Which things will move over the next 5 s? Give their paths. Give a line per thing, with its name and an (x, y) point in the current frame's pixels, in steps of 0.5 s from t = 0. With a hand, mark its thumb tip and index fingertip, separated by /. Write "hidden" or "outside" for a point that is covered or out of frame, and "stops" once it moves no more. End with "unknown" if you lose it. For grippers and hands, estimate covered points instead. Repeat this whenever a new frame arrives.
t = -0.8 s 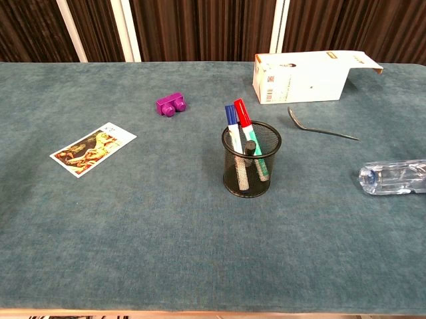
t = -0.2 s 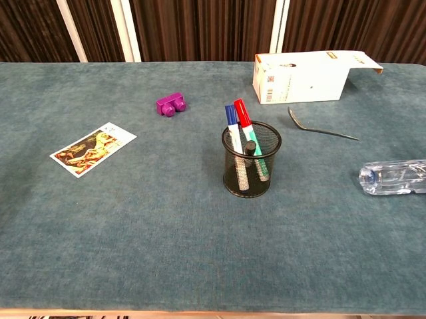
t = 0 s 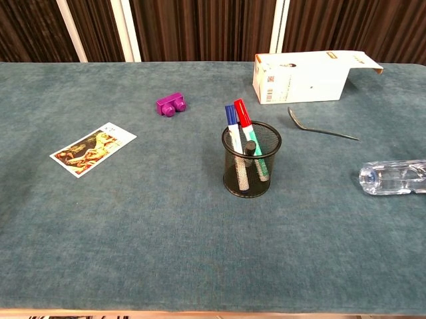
white marker with black cap: (249, 154) (249, 154) (249, 154) (249, 154) (249, 154) (249, 154) (249, 154) (249, 154) (249, 154) (250, 154) (252, 124)
five-fingered robot hand: outside outside outside (366, 150)/(348, 97) (312, 144)/(292, 110) (282, 149)/(268, 119) (261, 156)/(253, 132) (252, 155)/(249, 137) (248, 155)/(249, 141) (248, 152)/(250, 142) (256, 112)/(259, 98)

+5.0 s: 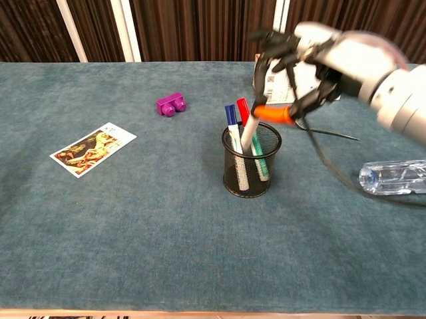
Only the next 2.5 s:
white marker with black cap: (252, 124) (277, 35) (301, 70) (320, 106) (306, 154) (302, 164)
white marker with blue cap: (237, 149) (246, 148) stops
five-fingered robot hand: (256, 112)/(259, 98) (295, 0)/(293, 0) (311, 44)/(312, 39) (324, 86)/(325, 74) (352, 99)/(336, 44) outside

